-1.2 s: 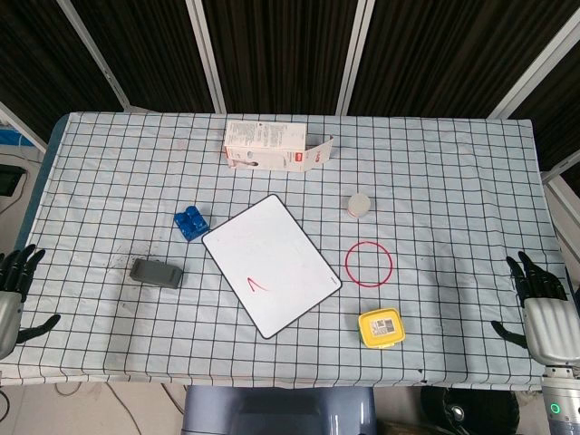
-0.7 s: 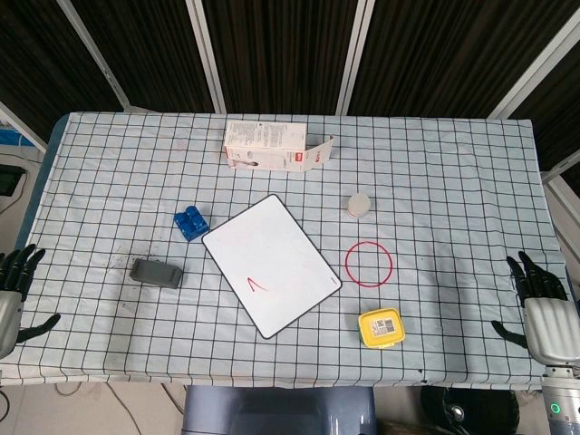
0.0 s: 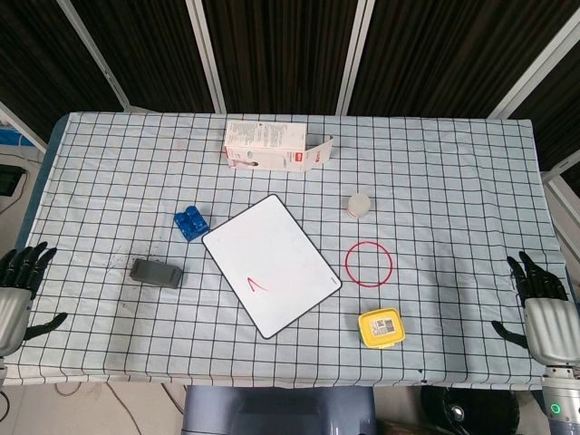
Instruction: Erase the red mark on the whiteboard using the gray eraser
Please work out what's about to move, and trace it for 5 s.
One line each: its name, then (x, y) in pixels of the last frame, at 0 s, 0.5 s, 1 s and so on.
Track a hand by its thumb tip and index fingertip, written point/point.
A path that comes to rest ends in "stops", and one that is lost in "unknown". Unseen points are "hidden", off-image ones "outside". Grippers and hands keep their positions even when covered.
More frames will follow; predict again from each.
gray eraser: (156, 273) (156, 273) (156, 273) (156, 273) (156, 273) (156, 273) (155, 274) (154, 275) (158, 270) (192, 262) (223, 268)
left robot hand: (66, 314)/(55, 249) (102, 301)/(114, 237) (127, 291)/(149, 237) (138, 287)/(156, 250) (145, 287)/(163, 254) (148, 288)/(166, 257) (150, 288)/(165, 261) (150, 286)/(164, 263) (153, 282)/(167, 258) (186, 273)/(201, 250) (217, 279)/(234, 256)

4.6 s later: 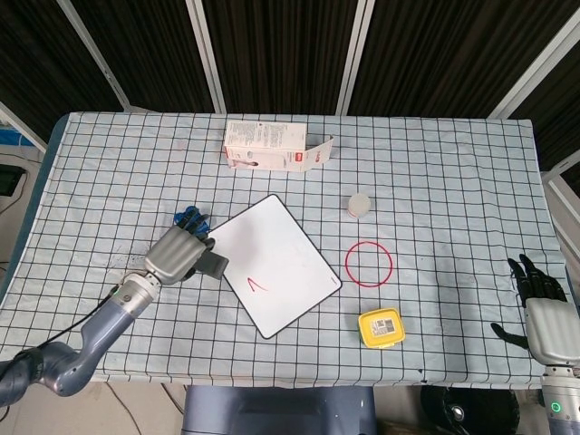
gray eraser: (200, 260) (228, 270) (253, 279) (259, 283) (262, 288) (256, 289) (256, 280) (258, 274) (215, 262) (161, 269) (147, 276)
left robot hand: (194, 271)/(209, 248) (223, 281)/(241, 257) (247, 289)/(268, 266) (254, 293)/(276, 270) (257, 298)/(279, 276) (251, 299)/(272, 277) (250, 290)/(272, 267) (252, 284)/(274, 261) (209, 273)/(229, 250) (156, 281)/(174, 258) (143, 289)/(160, 264)

